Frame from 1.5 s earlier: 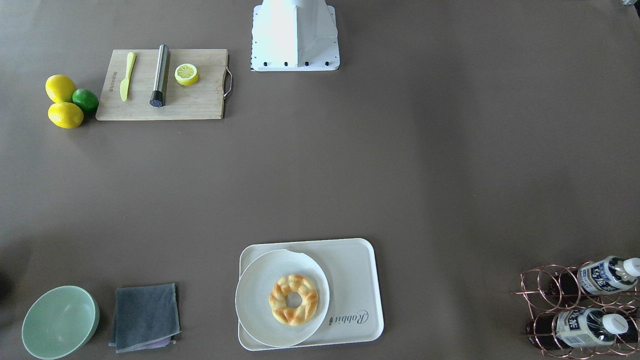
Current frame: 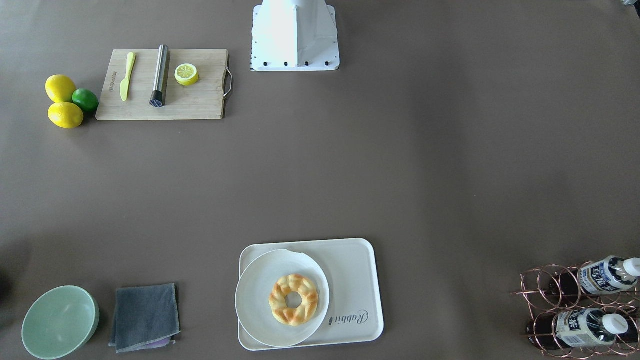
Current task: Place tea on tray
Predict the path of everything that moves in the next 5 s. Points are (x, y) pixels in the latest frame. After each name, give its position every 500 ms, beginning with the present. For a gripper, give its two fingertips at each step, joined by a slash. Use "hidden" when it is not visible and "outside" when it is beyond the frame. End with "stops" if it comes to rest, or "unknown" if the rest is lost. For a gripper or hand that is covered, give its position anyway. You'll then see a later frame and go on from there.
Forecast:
tea bottle with white cap: (595, 279) (595, 279) (595, 279) (595, 279) (595, 279) (595, 279) (595, 279) (596, 279) (598, 278) (614, 255) (629, 233)

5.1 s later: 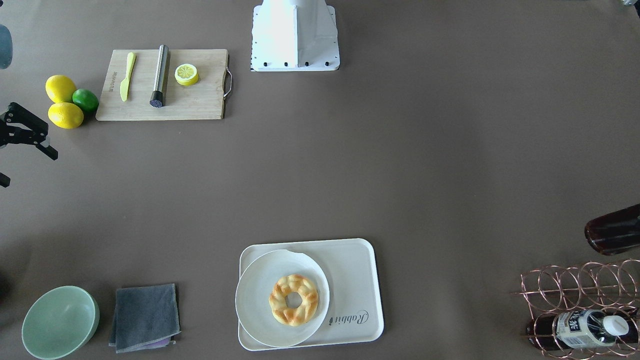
tea bottle with white cap: (634, 226) (532, 209) (430, 191) (355, 175) (327, 161) (317, 154) (311, 150) (306, 146) stops
left gripper: (56, 158)/(8, 185) (97, 147)/(51, 177) (138, 137)/(94, 169) (172, 130)/(130, 163) (195, 128)/(154, 161) (208, 126)/(168, 158) (217, 123)/(179, 155) (227, 120)/(190, 152) (237, 117)/(200, 150) (258, 109)/(223, 141) (283, 99)/(250, 129)
right gripper: outside outside outside (353, 148)/(371, 157) (320, 136)/(338, 142) (308, 130)/(326, 136) (302, 126)/(320, 132) (297, 120)/(319, 128) (299, 105)/(343, 128) outside outside

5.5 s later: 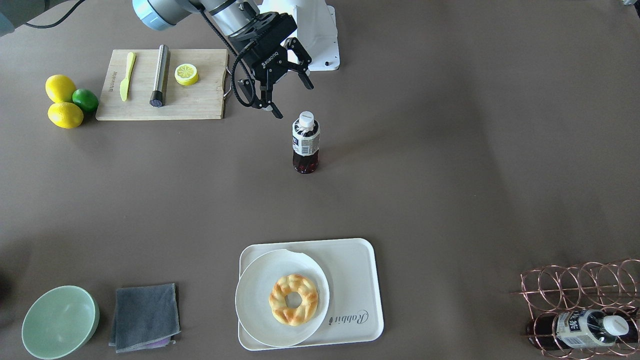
tea bottle with white cap: (306, 146) (306, 146) (306, 146) (306, 146) (306, 146) (320, 163) (338, 184) (350, 213) (352, 253) (353, 270) (353, 269)
left gripper: (311, 88)/(280, 117) (318, 102)/(285, 129) (319, 108)/(290, 132) (318, 111)/(293, 131) (317, 114)/(297, 129) (333, 133)/(314, 145) (354, 156)/(335, 166) (368, 188)/(349, 197) (371, 234)/(352, 243) (373, 255)/(354, 263) (377, 253)/(354, 262)

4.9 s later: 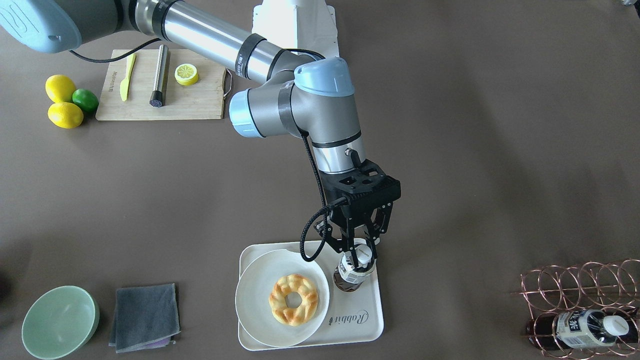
left gripper: (374, 255)/(355, 263) (386, 246)/(350, 260) (376, 236)/(326, 253) (248, 214)/(194, 225) (119, 193)/(63, 198) outside outside outside outside outside outside

